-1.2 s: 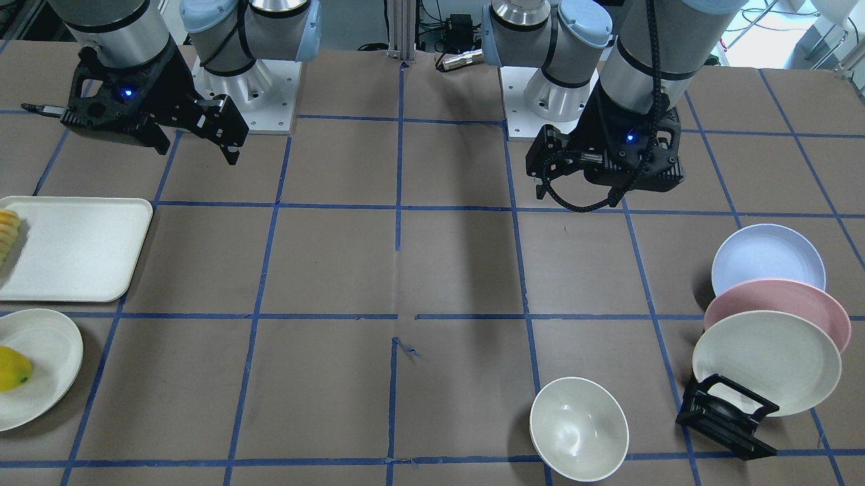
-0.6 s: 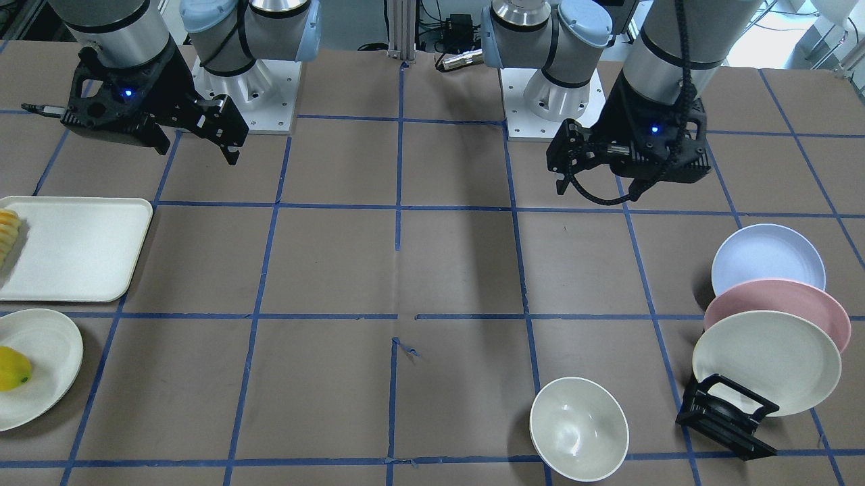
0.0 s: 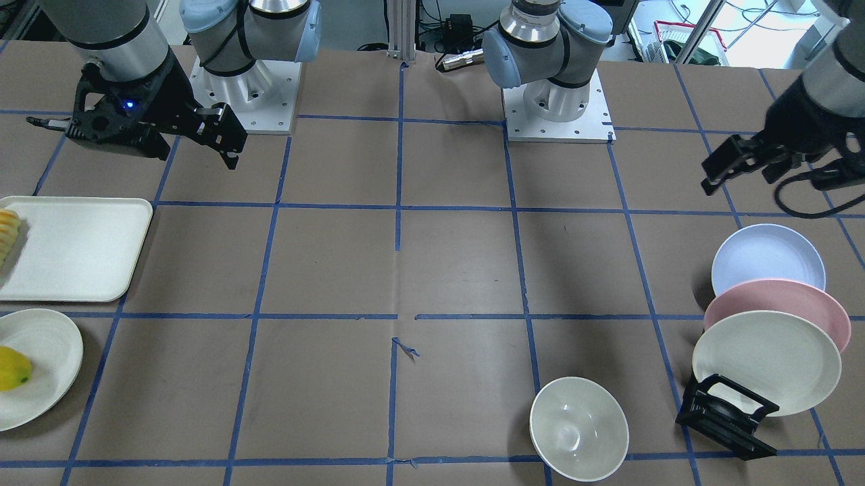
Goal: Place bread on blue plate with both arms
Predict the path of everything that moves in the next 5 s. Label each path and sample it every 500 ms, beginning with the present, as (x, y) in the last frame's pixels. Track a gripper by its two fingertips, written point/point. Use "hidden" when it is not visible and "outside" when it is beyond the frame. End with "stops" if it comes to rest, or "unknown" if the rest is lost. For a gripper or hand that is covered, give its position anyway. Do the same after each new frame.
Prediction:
blue plate: (768, 267) (768, 267) (768, 267) (768, 267) (768, 267) (768, 267) (773, 266) (777, 242) (779, 181) (759, 139) (630, 187)
ridged yellow bread: (3, 239) (3, 239) (3, 239) (3, 239) (3, 239) (3, 239) (1, 228) (2, 218) (6, 209) (17, 202) (62, 210)
robot's left gripper: (763, 179)/(707, 190) (843, 185)/(810, 210) (830, 213)/(806, 241) (814, 225)/(794, 252) (804, 234)/(793, 248) (799, 240)/(793, 249) (802, 243)/(802, 243) (817, 230)/(817, 230) (858, 166)/(858, 166) (808, 93)/(808, 93) (689, 167)/(689, 167)
robot's right gripper: (231, 165)/(168, 156) (156, 177)/(96, 164) (61, 196)/(2, 184) (3, 223)/outside outside outside outside outside outside outside (41, 220)/(36, 219)

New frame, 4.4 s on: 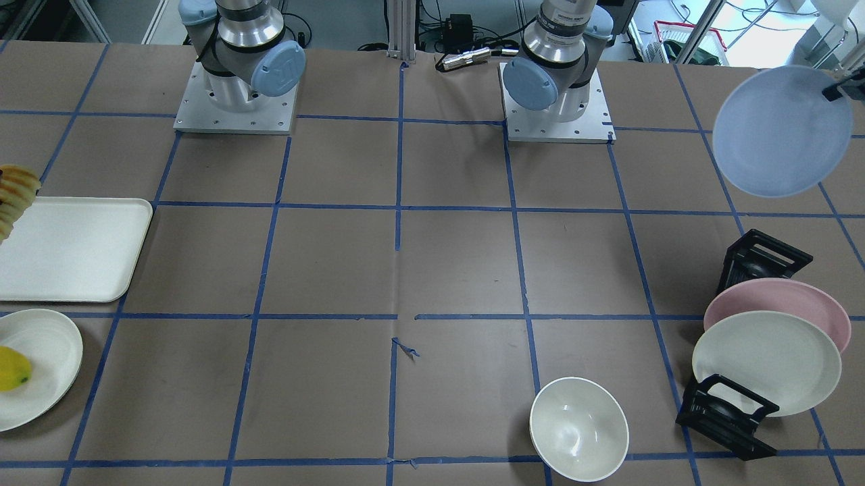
blue plate: (781, 131) (652, 178) (523, 226) (423, 264) (411, 273) (400, 283) (391, 290) stops
ridged yellow bread: (9, 201) (54, 209) (99, 216) (148, 226) (212, 247) (275, 267) (334, 286) (371, 298) (380, 298) (390, 298) (391, 298)
robot's left gripper: (826, 98)/(826, 98) (716, 148)/(716, 148) (557, 242)/(557, 242) (467, 263)/(467, 263) (445, 280)/(445, 280) (453, 293)/(436, 290) (501, 281)/(454, 274) (563, 245)/(505, 239) (602, 208)/(537, 200) (600, 189)/(537, 182) (613, 191)/(549, 182)
robot's right gripper: outside (32, 221)/(27, 220) (82, 215)/(77, 214) (150, 218)/(145, 217) (225, 235)/(220, 235) (292, 257)/(288, 256) (338, 270)/(334, 270) (376, 290)/(372, 290) (387, 295)/(383, 295) (393, 295)/(389, 295) (408, 295)/(374, 293)

